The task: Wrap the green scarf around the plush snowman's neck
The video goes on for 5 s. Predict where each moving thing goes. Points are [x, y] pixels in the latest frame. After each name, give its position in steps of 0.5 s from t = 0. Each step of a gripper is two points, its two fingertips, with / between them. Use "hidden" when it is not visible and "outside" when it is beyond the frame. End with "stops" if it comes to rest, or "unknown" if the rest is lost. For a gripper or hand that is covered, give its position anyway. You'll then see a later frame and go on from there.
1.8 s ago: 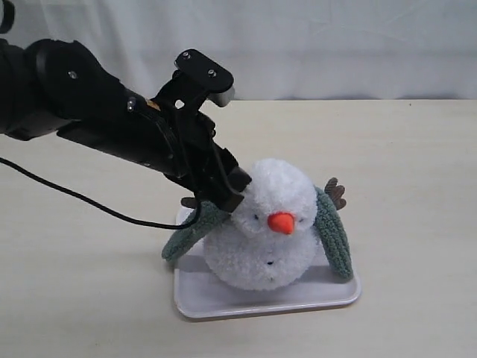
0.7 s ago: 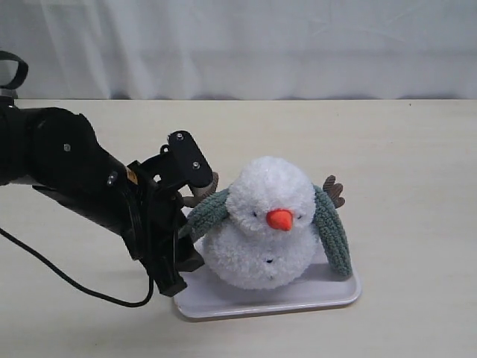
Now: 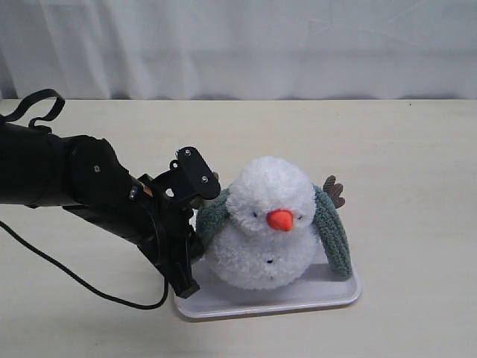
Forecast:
green fleece scarf: [269, 227] [271, 230] [268, 231] [267, 233] [267, 233] [267, 233] [267, 235] [268, 238] [269, 240] [270, 241] [271, 244]
robot's left gripper: [205, 247]/[208, 256] [227, 276]/[227, 276] [239, 266]/[239, 266] [209, 162]/[209, 162] [169, 219]/[186, 243] [173, 228]/[199, 266] [178, 229]/[203, 266] [193, 233]/[218, 271] [208, 245]/[230, 287] [222, 270]/[223, 273] [223, 266]/[223, 267]
robot's right gripper: outside outside outside [407, 139]/[412, 136] [348, 255]/[383, 233] [321, 243]/[353, 221] [327, 253]/[330, 251] [330, 266]/[332, 264] [329, 265]/[331, 264] [327, 265]/[330, 263] [324, 268]/[327, 266]

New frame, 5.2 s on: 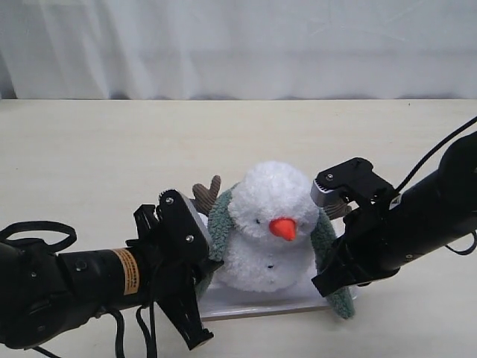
green fleece scarf: [271, 245] [272, 243] [270, 271] [269, 277] [267, 278] [266, 278] [264, 275] stops
white plush snowman: [268, 227] [268, 227] [270, 242] [269, 245] [268, 245] [268, 246] [266, 245] stops
white square tray: [260, 260] [260, 260] [265, 275] [263, 280] stops
robot's left gripper: [224, 266]/[224, 267] [228, 257]/[228, 258] [255, 296]/[256, 298] [264, 299]/[272, 317] [271, 298]/[285, 339] [268, 321]/outside [266, 319]/outside [271, 321]/outside [269, 320]/outside [212, 301]/outside [212, 304]/outside
robot's right gripper: [326, 276]/[328, 274] [325, 261]/[328, 260] [292, 293]/[295, 292] [278, 301]/[285, 297] [266, 312]/[289, 297] [259, 316]/[280, 300] [239, 317]/[267, 302] [234, 315]/[261, 300] [241, 318]/[258, 306] [253, 305]/[255, 303] [262, 307]/[264, 306]

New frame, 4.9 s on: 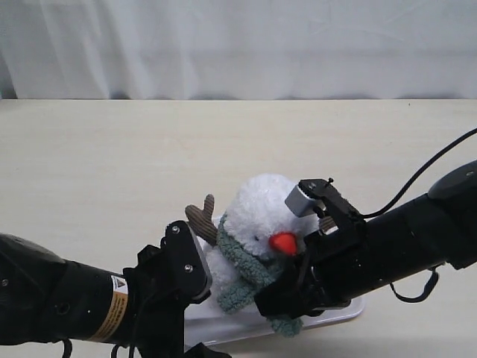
robot's left gripper: [211, 301]/outside [214, 287]/[231, 353] [193, 253]/[216, 316] [160, 206]/[177, 233] [116, 162]/[116, 162] outside outside outside outside outside outside
robot's right gripper: [257, 307]/[259, 305] [261, 319]/[277, 304] [298, 355]/[323, 341] [331, 328]/[338, 324] [370, 216]/[373, 214] outside outside outside stops

